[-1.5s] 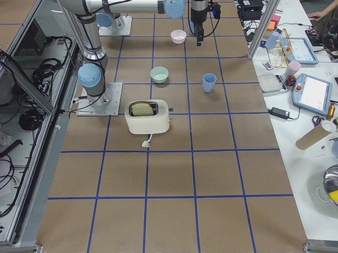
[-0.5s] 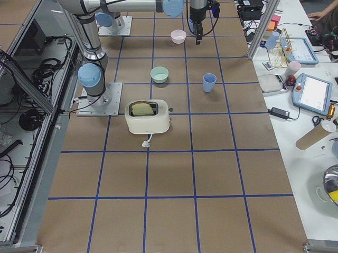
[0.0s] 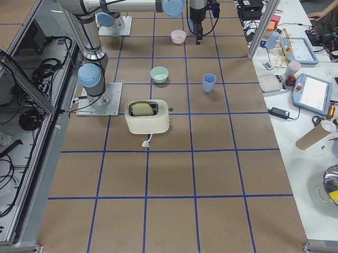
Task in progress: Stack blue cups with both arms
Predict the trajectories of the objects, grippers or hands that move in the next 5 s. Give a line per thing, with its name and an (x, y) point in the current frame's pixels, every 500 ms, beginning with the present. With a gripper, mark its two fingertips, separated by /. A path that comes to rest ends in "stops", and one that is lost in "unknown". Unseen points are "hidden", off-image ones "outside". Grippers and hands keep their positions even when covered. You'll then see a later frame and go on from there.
blue cup: (193, 25) hidden hidden hidden hidden hidden (156, 50) stops
left gripper: (194, 23)/(196, 23) (194, 19)/(196, 19) (194, 14)/(196, 14) (191, 14)/(193, 14) (178, 27)/(180, 27) (166, 40)/(168, 41) (157, 51)/(158, 51) outside outside outside outside
right gripper: (198, 44)/(199, 41) (198, 44)/(199, 41) (198, 45)/(199, 41) (198, 45)/(199, 41) (198, 45)/(199, 41) (198, 45)/(199, 41) (199, 47)/(199, 43) (203, 55)/(203, 51) (206, 62)/(207, 58) (211, 74)/(212, 69) (215, 87)/(216, 82)

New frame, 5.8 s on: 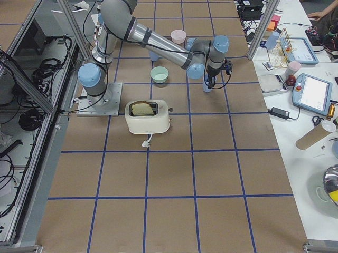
blue cup: (209, 83) (208, 76) (196, 64) (177, 50) (161, 39) (158, 39) (156, 38) (156, 39) (156, 41) (154, 44) (153, 46)
right gripper: (209, 89)/(211, 84) (209, 79)/(210, 76) (197, 66)/(198, 64) (178, 52)/(178, 50) (161, 40)/(162, 38) (158, 41)/(159, 39) (156, 40)/(157, 38) (156, 40)/(157, 38) (157, 42)/(157, 40) (156, 44)/(156, 42) (161, 46)/(161, 42)

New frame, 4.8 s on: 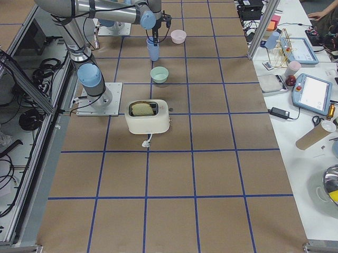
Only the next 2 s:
right gripper: (155, 46)/(155, 43) (169, 45)/(169, 42) (183, 45)/(183, 41) (196, 44)/(196, 40) (198, 38)/(198, 34)

